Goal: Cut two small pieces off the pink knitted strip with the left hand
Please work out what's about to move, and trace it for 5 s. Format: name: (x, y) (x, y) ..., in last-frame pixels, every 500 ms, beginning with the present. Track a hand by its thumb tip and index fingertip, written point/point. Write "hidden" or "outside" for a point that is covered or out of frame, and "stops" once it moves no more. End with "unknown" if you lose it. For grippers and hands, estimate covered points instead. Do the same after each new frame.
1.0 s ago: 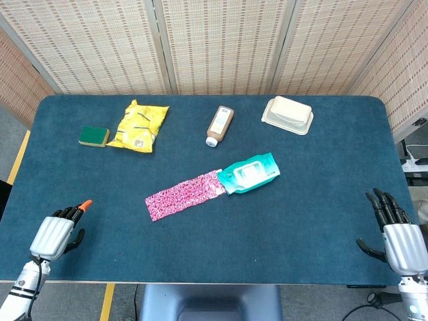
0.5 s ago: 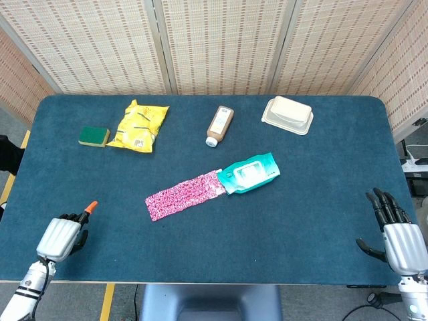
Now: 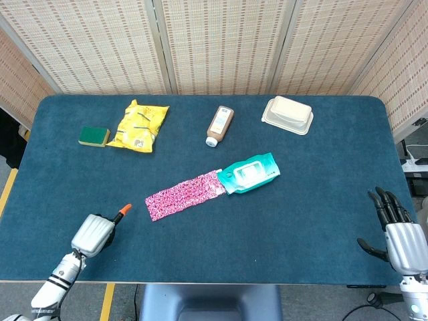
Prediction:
small pink patterned piece: (156, 207) (156, 207) (155, 204) (139, 210) (130, 213) (129, 214) (121, 217) (110, 223) hidden (104, 238) (104, 238)
small pink patterned piece: (159, 205) (159, 205) (159, 205) (159, 205) (159, 205) (159, 205) (159, 205) (159, 205) (159, 205) (156, 205) (147, 204)
left robot hand: (112, 228)/(130, 205) (134, 223)/(150, 203) (130, 222)/(147, 200) (114, 229)/(129, 207) (98, 234)/(114, 212) (107, 230)/(122, 209) (104, 234)/(117, 215) (104, 235)/(117, 216) (129, 227)/(145, 205) (141, 221)/(157, 201) (132, 222)/(148, 202)

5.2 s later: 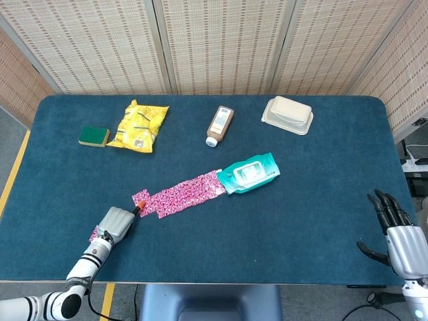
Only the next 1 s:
small pink patterned piece: (144, 203) (118, 198) (108, 197)
left robot hand: (129, 223)/(144, 202) (108, 218)/(119, 197) (98, 215)/(107, 194)

